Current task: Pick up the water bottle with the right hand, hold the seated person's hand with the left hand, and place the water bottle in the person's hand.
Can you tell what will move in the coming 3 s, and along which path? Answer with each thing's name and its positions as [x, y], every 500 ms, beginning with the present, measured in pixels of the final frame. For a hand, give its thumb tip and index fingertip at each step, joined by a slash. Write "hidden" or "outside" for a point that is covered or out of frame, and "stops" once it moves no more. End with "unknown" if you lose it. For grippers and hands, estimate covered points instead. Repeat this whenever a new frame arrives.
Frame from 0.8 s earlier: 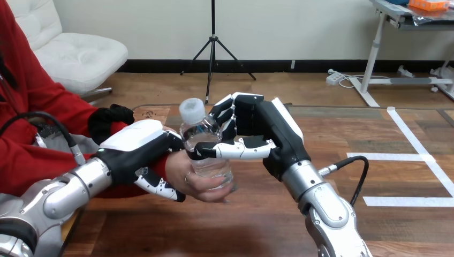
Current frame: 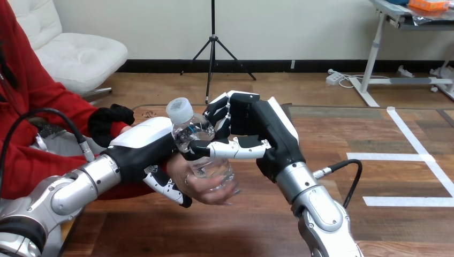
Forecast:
clear water bottle: [200, 148] [201, 148] [200, 147] [198, 147] [197, 146] [200, 135] [199, 133]
left robot hand: [189, 204]/[194, 142] [190, 204]/[194, 141] [191, 204]/[194, 141] [193, 203]/[192, 137] [195, 201]/[189, 133] [194, 196]/[189, 125] [194, 189]/[189, 115]
right robot hand: [185, 153]/[205, 115] [186, 153]/[205, 114] [186, 152]/[204, 113] [195, 143]/[202, 109] [206, 136]/[201, 105] [229, 131]/[212, 100] [254, 130]/[230, 99]
human hand: [224, 178]/[237, 185] [226, 177]/[238, 185] [226, 176]/[238, 183] [228, 177]/[242, 180] [229, 176]/[244, 176] [231, 164]/[241, 169] [226, 160]/[235, 167]

